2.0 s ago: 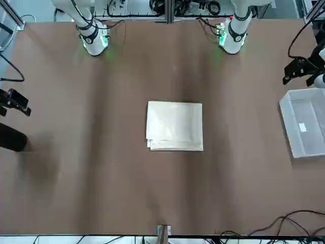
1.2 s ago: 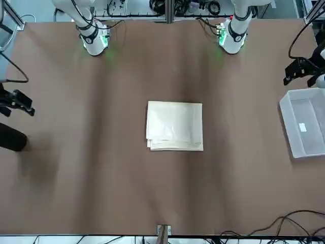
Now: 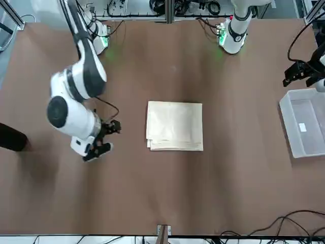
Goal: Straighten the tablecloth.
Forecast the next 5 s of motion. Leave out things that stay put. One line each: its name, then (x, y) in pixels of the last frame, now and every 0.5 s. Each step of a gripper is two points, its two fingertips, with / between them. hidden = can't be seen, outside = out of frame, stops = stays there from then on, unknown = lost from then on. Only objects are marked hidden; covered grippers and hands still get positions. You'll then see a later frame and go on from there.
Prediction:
left gripper: (119, 132)/(108, 144) (131, 138)/(122, 149) (140, 145)/(131, 154) (149, 147)/(140, 155) (154, 147)/(146, 155) (156, 148)/(148, 155) (156, 149)/(148, 155) (157, 149)/(149, 155) (158, 148)/(151, 153) stops
right gripper: (284, 86)/(308, 86) (276, 91)/(298, 91) (257, 101)/(277, 104) (235, 113)/(251, 122) (219, 123)/(231, 136) (207, 127)/(216, 142) (200, 131)/(208, 145) (196, 137)/(203, 149) (192, 142)/(199, 151) (190, 141)/(196, 150) (190, 140)/(195, 148)

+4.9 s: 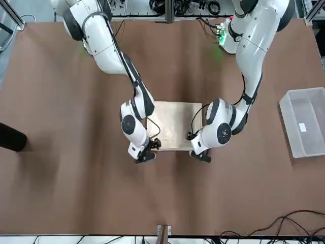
folded cream tablecloth: (175, 126) (175, 126) (174, 125) (174, 125) (174, 124) (174, 123) (174, 123) (174, 121) (173, 115) (172, 111) (172, 108)
right gripper: (190, 140)/(195, 149) (191, 141)/(194, 146) (192, 139)/(193, 141) (190, 134)/(191, 136) (186, 125)/(187, 127) (183, 119)/(184, 121) (178, 108)/(179, 110) (175, 95)/(176, 97) (175, 86)/(176, 88) (173, 82)/(174, 84) (172, 76)/(171, 83)

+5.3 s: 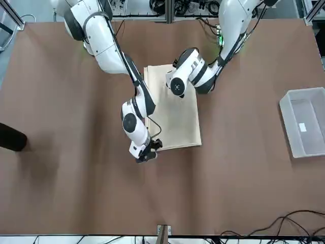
left gripper: (156, 149)/(154, 150) (158, 149)/(153, 153) (155, 152)/(148, 157) (151, 152)/(143, 159) (146, 143)/(136, 151) (142, 133)/(130, 140) (143, 128)/(131, 132) (147, 121)/(135, 125) (149, 112)/(138, 117) (151, 108)/(141, 114) (152, 106)/(143, 113)
right gripper: (173, 73)/(170, 83) (182, 84)/(185, 100) (204, 104)/(216, 119) (228, 113)/(247, 119) (258, 101)/(280, 103) (279, 82)/(303, 84) (280, 75)/(303, 76) (281, 78)/(304, 77) (282, 79)/(305, 78) (283, 81)/(306, 80) (283, 83)/(306, 82)

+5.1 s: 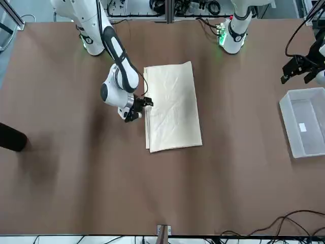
left gripper: (153, 106)/(144, 112) (152, 107)/(144, 113) (152, 108)/(145, 113) (152, 109)/(145, 114) (150, 112)/(143, 116) stops

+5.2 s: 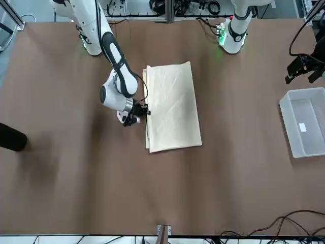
folded cream tablecloth: (171, 108) (168, 110) (164, 111) (161, 113) (157, 114) (153, 114) (149, 113) (144, 112) (140, 110) (136, 109) (133, 108)
left gripper: (150, 114)/(147, 115) (146, 115)/(144, 116) (143, 116)/(141, 117) (139, 117)/(137, 118) (135, 118)/(133, 119) (132, 118)/(130, 119) (127, 116)/(125, 118) (123, 115)/(121, 116) (119, 114)/(117, 115) (115, 113)/(113, 114) (112, 112)/(110, 114)

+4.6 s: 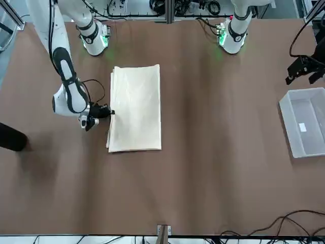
folded cream tablecloth: (135, 109) (133, 108) (130, 107) (127, 107) (123, 108) (119, 109) stops
left gripper: (114, 112)/(112, 114) (111, 112)/(109, 113) (109, 111)/(107, 113) (107, 110)/(103, 114) (106, 109)/(99, 115) (104, 108)/(94, 116) (102, 108)/(94, 117) (101, 109)/(93, 117) (99, 111)/(91, 119) (100, 112)/(91, 120) (102, 111)/(93, 119)

